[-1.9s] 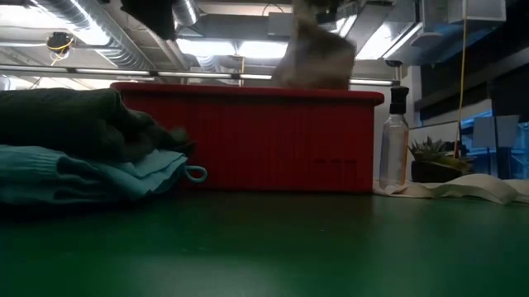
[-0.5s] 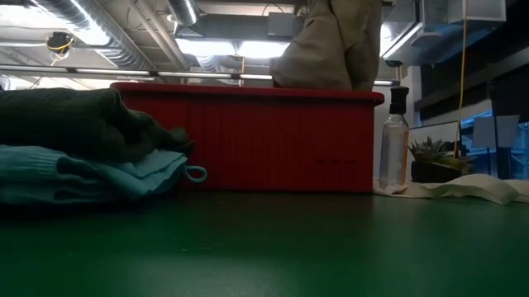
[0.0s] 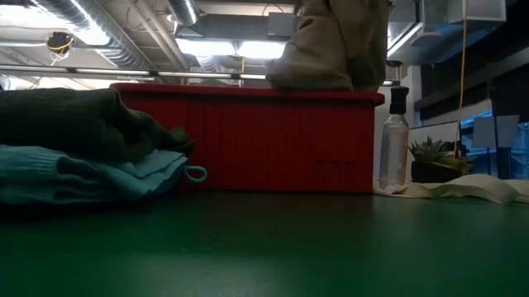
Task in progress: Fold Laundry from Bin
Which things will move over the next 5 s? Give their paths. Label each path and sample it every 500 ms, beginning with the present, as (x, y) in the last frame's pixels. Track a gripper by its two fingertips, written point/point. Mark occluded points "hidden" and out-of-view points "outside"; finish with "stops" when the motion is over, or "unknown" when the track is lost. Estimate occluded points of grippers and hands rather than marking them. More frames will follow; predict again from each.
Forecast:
khaki shorts: (336, 46) (325, 46) (318, 46) (317, 46) (310, 46) (293, 47) (275, 48) (267, 48) (264, 48) (262, 48) (259, 48)
right gripper: outside outside outside outside outside outside outside outside (347, 77)/(351, 71) (339, 92)/(342, 85) (334, 94)/(337, 88)

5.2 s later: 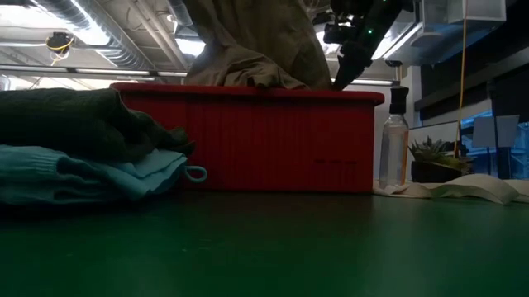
khaki shorts: (258, 48) (262, 46) (276, 42) (295, 40) (301, 36) (308, 43) (310, 50) (301, 56) (309, 71) (314, 85) (314, 103)
right gripper: (332, 93)/(336, 89) (336, 69)/(339, 66) (341, 33)/(344, 29) outside outside outside outside outside outside outside outside

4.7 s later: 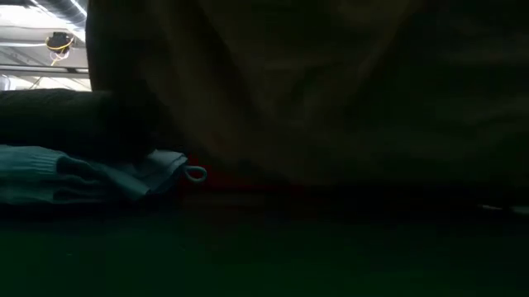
khaki shorts: (314, 91) (313, 108) (310, 111) (303, 120) (300, 129) (298, 136) (298, 136) (297, 137) (296, 138) stops

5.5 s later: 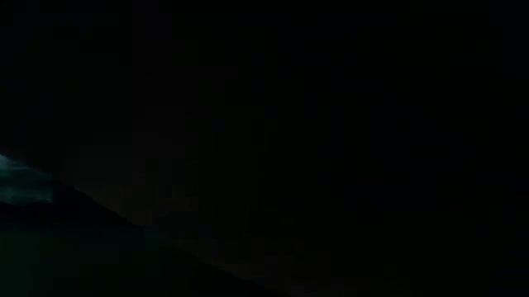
khaki shorts: (293, 142) (292, 145) (284, 167) (271, 200) stops
left gripper: outside outside outside (276, 116)/(269, 112) (236, 123)/(229, 119) (187, 132)/(179, 127) (168, 153)/(163, 146) (173, 160)/(169, 154) (193, 146)/(190, 141) (218, 120)/(217, 115) (253, 86)/(250, 83)
right gripper: outside outside outside (418, 181)/(423, 178) (417, 180)/(422, 177) (417, 179)/(422, 176) (417, 179)/(422, 176) (414, 168)/(419, 164) (389, 152)/(394, 148) (345, 134)/(350, 127) (279, 94)/(279, 86)

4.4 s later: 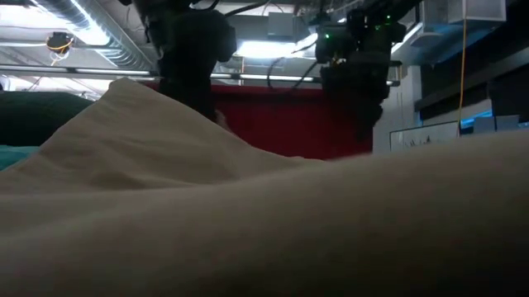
left gripper: (212, 127)/(210, 122) (246, 93)/(243, 89) (265, 75)/(262, 72) (265, 76)/(262, 72) (266, 76)/(263, 73) (266, 76)/(263, 73) (264, 78)/(261, 74) (252, 89)/(248, 82) (240, 101)/(234, 89) (215, 103)/(213, 89) (171, 91)/(180, 75)
right gripper: (359, 142)/(364, 135) (293, 102)/(293, 94) (269, 74)/(266, 63) (272, 72)/(260, 59) (277, 81)/(267, 63) (277, 87)/(273, 71) (280, 87)/(279, 80) (285, 78)/(284, 72) (290, 70)/(289, 64) (298, 70)/(298, 64) (311, 83)/(314, 74)

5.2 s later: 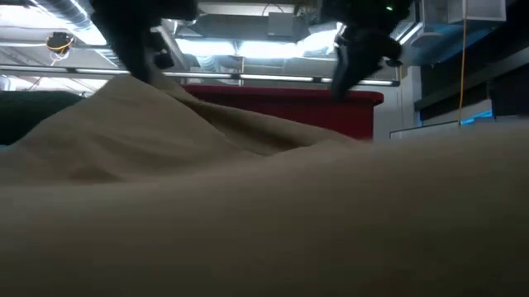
khaki shorts: (268, 198) (269, 197) (273, 201) (287, 217) (289, 219) (289, 219) (289, 219) (289, 219) (289, 219) (288, 219) (292, 217)
left gripper: (147, 84)/(153, 76) (139, 87)/(146, 80) (132, 96)/(141, 92) (154, 121)/(160, 115) (206, 112)/(210, 105) (222, 70)/(227, 65) (199, 38)/(206, 33) outside outside outside outside
right gripper: (337, 101)/(336, 89) (421, 153)/(425, 144) (494, 194)/(502, 188) (506, 193)/(512, 187) (479, 179)/(487, 174) (463, 144)/(472, 141) (477, 120)/(484, 114) outside outside outside (448, 81)/(455, 86)

